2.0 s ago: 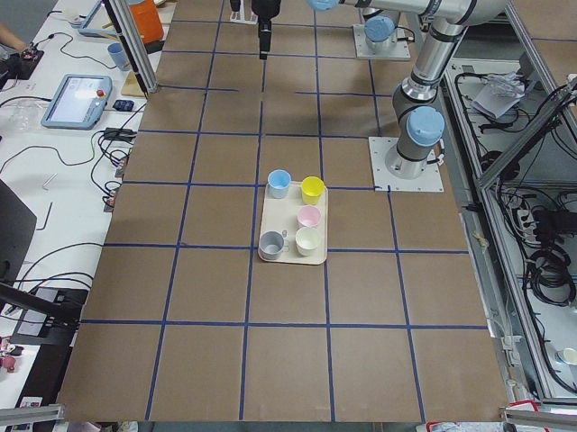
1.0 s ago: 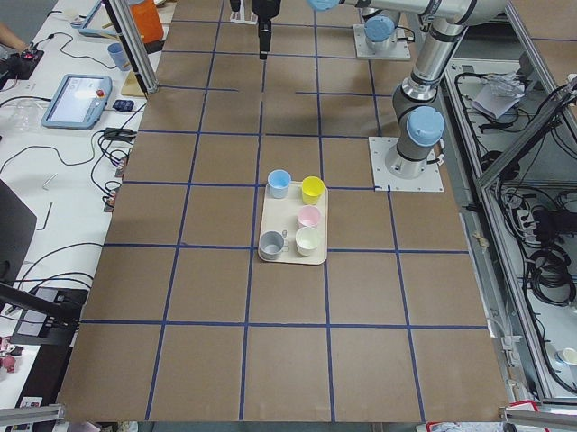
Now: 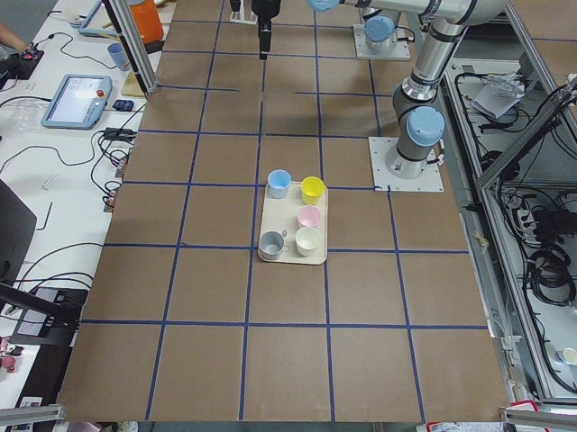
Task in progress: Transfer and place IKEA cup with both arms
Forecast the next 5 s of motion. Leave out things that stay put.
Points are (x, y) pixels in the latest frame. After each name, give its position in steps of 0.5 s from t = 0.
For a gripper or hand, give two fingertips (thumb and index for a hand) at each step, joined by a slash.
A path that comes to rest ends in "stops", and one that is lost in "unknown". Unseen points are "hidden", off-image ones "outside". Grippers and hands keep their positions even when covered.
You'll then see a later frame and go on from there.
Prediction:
robot's left gripper: (263, 60)/(262, 40) (263, 60)/(262, 40) (263, 60)/(262, 40) (263, 60)/(262, 40) (263, 60)/(261, 40) (261, 61)/(258, 40) (261, 66)/(254, 39) (253, 49)/(246, 15) (245, 36)/(241, 1) (239, 35)/(241, 1) (236, 24)/outside
robot's right gripper: outside outside outside outside outside outside outside outside outside outside outside/(252, 3)

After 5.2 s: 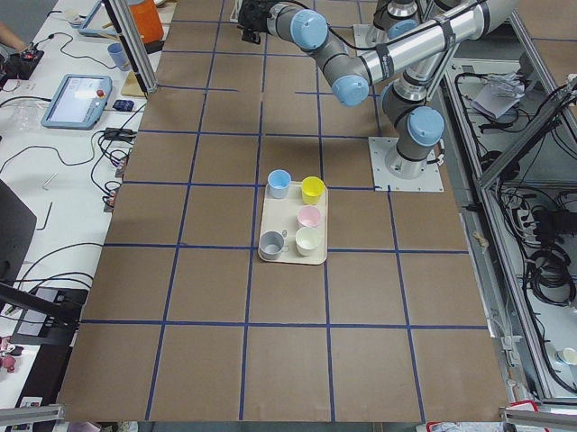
robot's left gripper: (240, 27)/outside (245, 32)/(254, 1) (245, 31)/(255, 1) (247, 28)/outside (247, 26)/outside (242, 23)/outside (237, 19)/outside (236, 15)/outside (236, 14)/outside (241, 9)/(244, 2) (246, 8)/(249, 1)

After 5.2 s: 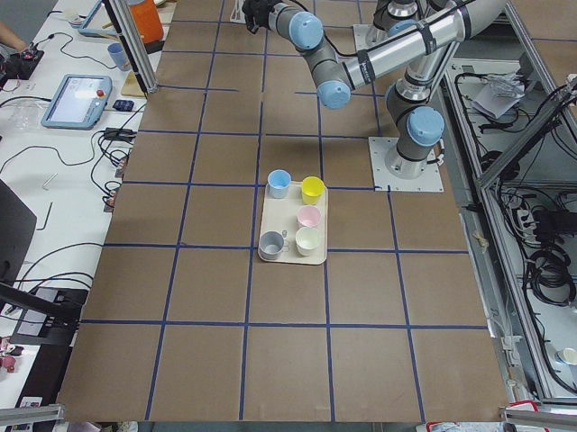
light blue cup: hidden hidden hidden hidden hidden (249, 90) (261, 135) (272, 181) (275, 204) (277, 220) (277, 220)
human hand: (26, 49)/(27, 52) (26, 49)/(27, 52) (26, 49)/(27, 52) (26, 49)/(27, 52) (26, 49)/(28, 52) (26, 49)/(28, 51) (27, 46)/(30, 47) (28, 43)/(33, 43) (35, 33)/(41, 31) (40, 26)/(47, 23) (39, 28)/(45, 26)
robot's left gripper: (246, 8)/(249, 1) (246, 6)/(249, 1) (247, 3)/(248, 2) (239, 12)/(239, 11) (234, 43)/(234, 42) (251, 96)/(251, 95) (264, 152)/(264, 151) (272, 190)/(273, 189) (272, 215)/(273, 214) (274, 224)/(278, 214) (260, 203)/(267, 177)
robot's right gripper: outside/(254, 3) outside/(256, 3) outside/(254, 1) outside outside outside outside/(251, 1) outside outside outside outside

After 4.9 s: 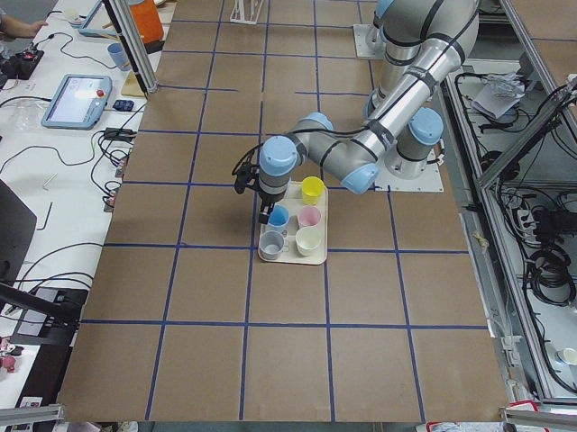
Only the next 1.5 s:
human hand: (40, 26)/(47, 23) (35, 34)/(40, 33) (30, 41)/(33, 43) (26, 49)/(27, 52)
robot's left gripper: (265, 216)/(272, 193) (246, 133)/(250, 109) (256, 77)/(256, 54) (265, 74)/(265, 56)

